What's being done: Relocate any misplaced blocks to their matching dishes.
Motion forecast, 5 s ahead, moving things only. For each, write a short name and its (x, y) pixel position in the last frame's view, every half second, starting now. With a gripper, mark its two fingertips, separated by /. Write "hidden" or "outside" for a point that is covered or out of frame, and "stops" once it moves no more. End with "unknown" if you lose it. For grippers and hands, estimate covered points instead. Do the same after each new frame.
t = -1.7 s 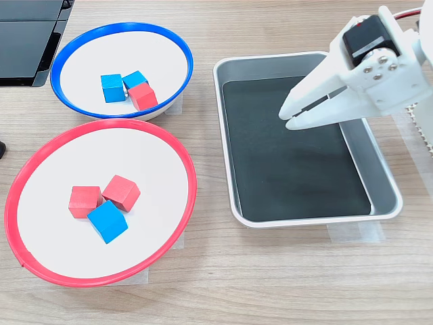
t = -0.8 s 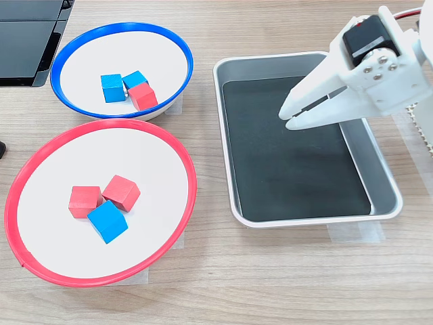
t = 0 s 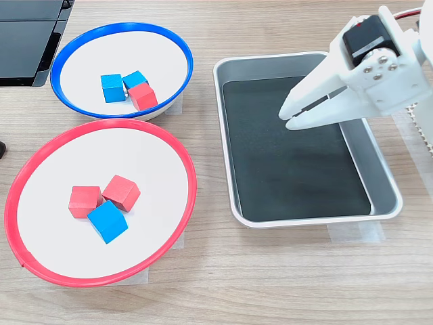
red cube: (143, 97) (143, 97) (143, 97) (143, 97) (143, 97) (143, 97) (143, 97) (144, 97) (145, 97) (142, 86) (126, 95)
white robot gripper: (281, 117)/(288, 127) (252, 90)/(261, 99) (223, 63)/(235, 71) (171, 61)/(192, 64) (132, 70)/(163, 66) (124, 85)/(158, 78) (122, 96)/(155, 87) (125, 99)/(155, 89) (128, 101)/(156, 90) (125, 91)/(154, 81) (105, 100)/(141, 89)

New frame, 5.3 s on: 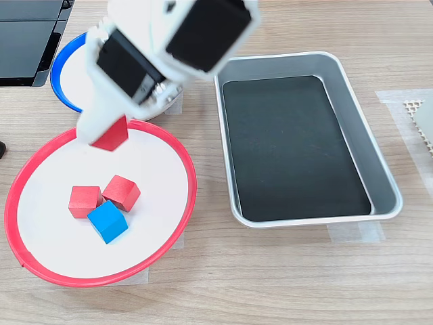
red cube: (109, 131) (139, 170) (154, 200) (145, 207) hidden hidden hidden hidden hidden hidden hidden
white robot gripper: (84, 140)/(126, 123) (119, 184)/(152, 165) (139, 217)/(168, 196) (126, 228)/(167, 204) (117, 246)/(162, 218) (112, 271)/(157, 243) (120, 262)/(148, 232) (111, 260)/(144, 230) (103, 257)/(140, 227) (95, 255)/(136, 225) (88, 242)/(132, 218)

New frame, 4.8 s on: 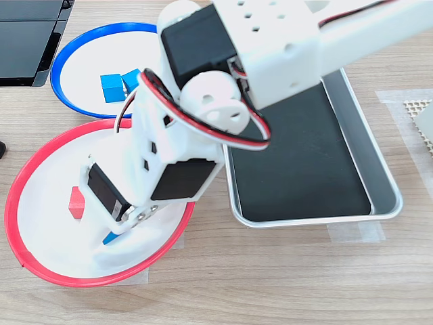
blue cube: (108, 223) (108, 224) (108, 224) (106, 218) (104, 211) (91, 126) (108, 77) (123, 60) (136, 86) (140, 99) (134, 99)
white robot gripper: (89, 245)/(133, 220) (86, 237)/(131, 216) (89, 233)/(128, 216) (83, 224)/(126, 209) (77, 216)/(123, 202) (63, 133)/(115, 123) (85, 82)/(128, 75) (103, 64)/(140, 58) (118, 92)/(151, 83) (120, 104)/(157, 91) (111, 74)/(153, 66)

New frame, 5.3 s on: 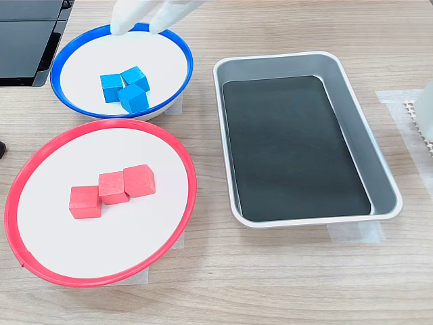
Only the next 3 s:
white robot gripper: (116, 34)/(154, 32) (193, 31)/(202, 42) (245, 71)/(251, 83) (273, 106)/(280, 117) (281, 117)/(288, 127) stops

